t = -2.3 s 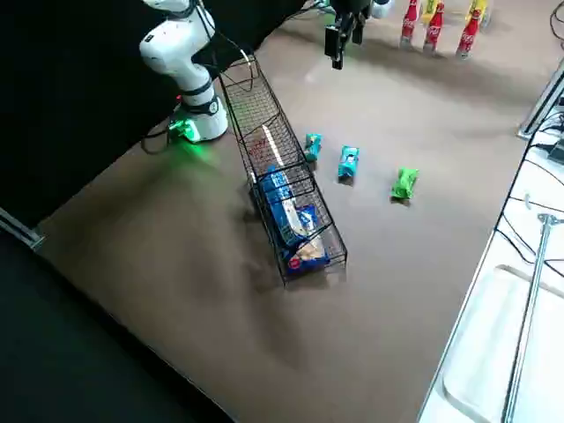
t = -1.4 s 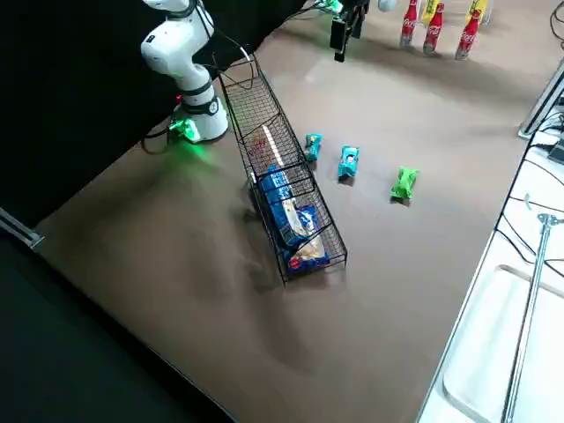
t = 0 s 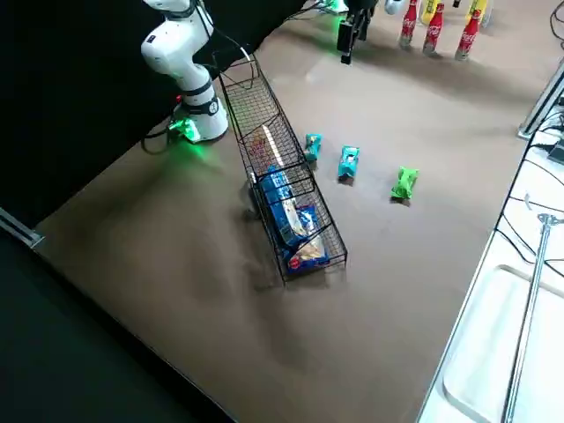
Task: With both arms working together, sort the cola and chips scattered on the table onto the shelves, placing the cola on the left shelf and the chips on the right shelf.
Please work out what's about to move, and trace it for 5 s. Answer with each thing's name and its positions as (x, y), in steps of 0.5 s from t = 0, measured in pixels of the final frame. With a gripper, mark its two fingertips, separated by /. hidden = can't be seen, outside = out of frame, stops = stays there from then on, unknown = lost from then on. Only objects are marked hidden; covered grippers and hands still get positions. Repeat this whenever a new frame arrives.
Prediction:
red cola bottle: (468, 35) (468, 35) (468, 35) (468, 35) (470, 26) (473, 9) hidden hidden hidden hidden hidden
robot's left gripper: (457, 5)/outside (469, 18)/(478, 9) (473, 17)/(479, 11) (474, 17)/(479, 11) (475, 17)/(478, 13) outside outside outside outside outside outside
robot's right gripper: (346, 63)/(360, 41) (352, 67)/(365, 45) (352, 67)/(365, 46) (355, 67)/(367, 45) (355, 68)/(368, 46) (352, 68)/(365, 46) (352, 67)/(365, 45) (366, 93)/(386, 74) (393, 125)/(422, 113) (400, 157)/(428, 153) (395, 172)/(421, 170)

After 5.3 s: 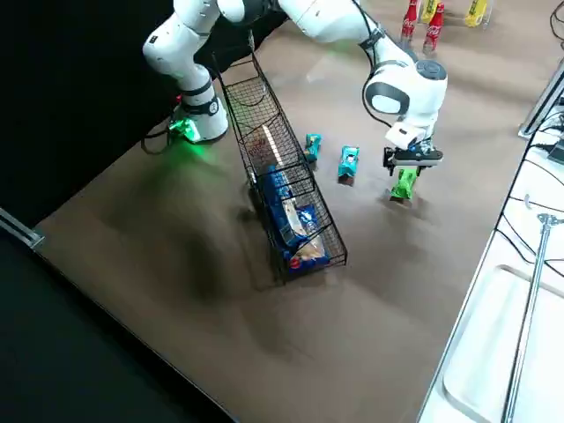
green chip bag: (405, 183) (402, 165) (400, 146) (391, 129) (354, 120) (321, 116) (307, 134) (292, 152) (283, 162) stops
red cola bottle: (434, 29) hidden hidden hidden hidden (435, 28) (442, 20) (449, 13) (453, 9) hidden hidden
robot's left gripper: outside outside outside outside (441, 14)/(447, 4) (439, 16)/(443, 9) (436, 16)/(439, 10) (438, 15)/(441, 10) outside outside outside
robot's right gripper: (392, 174)/(417, 173) (394, 177)/(408, 178) (392, 171)/(397, 172) (390, 123)/(395, 124) (345, 108)/(350, 108) (306, 112)/(313, 113) (281, 123)/(288, 124) (279, 132)/(290, 133) (281, 129)/(296, 131) (325, 102)/(340, 101) (336, 124)/(353, 123)

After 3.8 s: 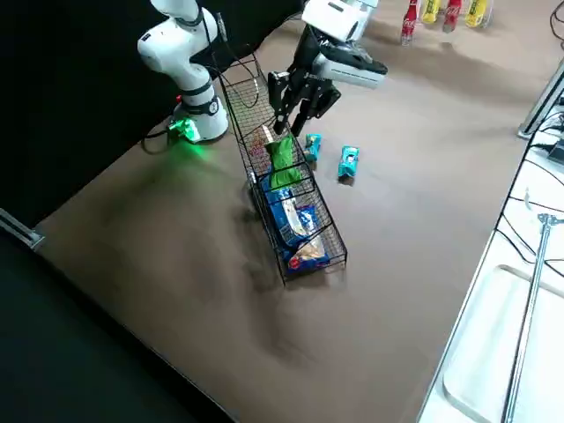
teal chip bag: (348, 162) (348, 162) (348, 162) (348, 162) (348, 162) (349, 163) (351, 164) (354, 163) (355, 137) (334, 110) (301, 85)
robot's left gripper: outside outside outside outside outside outside outside outside outside (408, 2)/outside (405, 7)/(414, 1)
robot's right gripper: (278, 130)/(294, 132) (310, 111)/(323, 111) (333, 106)/(349, 105) (338, 131)/(357, 129) (343, 144)/(360, 144) (343, 151)/(359, 151) (346, 157)/(359, 157) (351, 159)/(356, 159) (357, 134)/(362, 134) (333, 100)/(339, 100) (292, 81)/(299, 81)

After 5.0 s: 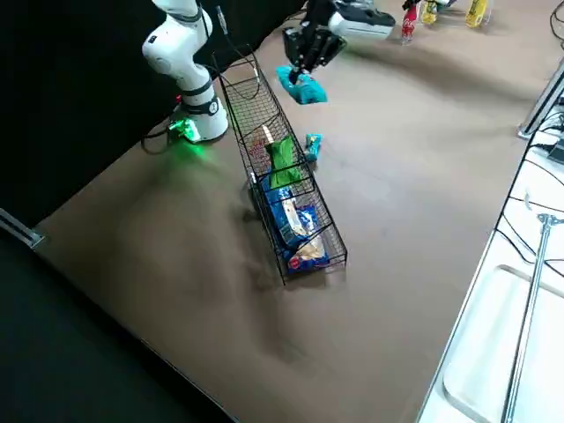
teal chip bag: (301, 85) (287, 101) (273, 117) (268, 123) stops
teal chip bag: (312, 147) (312, 147) (312, 147) (312, 147) (312, 147) (312, 147) (312, 147) (312, 148) (316, 135) (324, 112) (332, 88)
red cola bottle: (409, 22) (416, 16) (424, 10) hidden hidden hidden hidden hidden hidden hidden hidden
robot's left gripper: (405, 7)/(414, 1) (408, 6)/(412, 3) (412, 3)/(416, 0) outside outside outside outside outside outside outside outside
robot's right gripper: (292, 81)/(299, 81) (264, 99)/(273, 100) (261, 101)/(277, 102) (273, 92)/(289, 91) (304, 78)/(319, 78) (309, 118)/(322, 118) (308, 126)/(321, 128) (304, 139)/(317, 141) (307, 142)/(315, 143) (322, 137)/(323, 137) (336, 84)/(337, 85)

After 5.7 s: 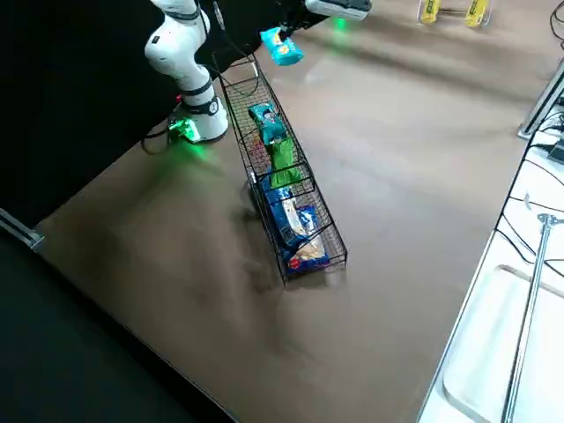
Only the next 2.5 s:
teal chip bag: (281, 47) (265, 69) (251, 89) stops
robot's right gripper: (285, 39)/(286, 39) (257, 50)/(258, 50) (255, 66)/(258, 66) (263, 67)/(272, 67) (342, 75)/(354, 68) (378, 77)/(390, 68)

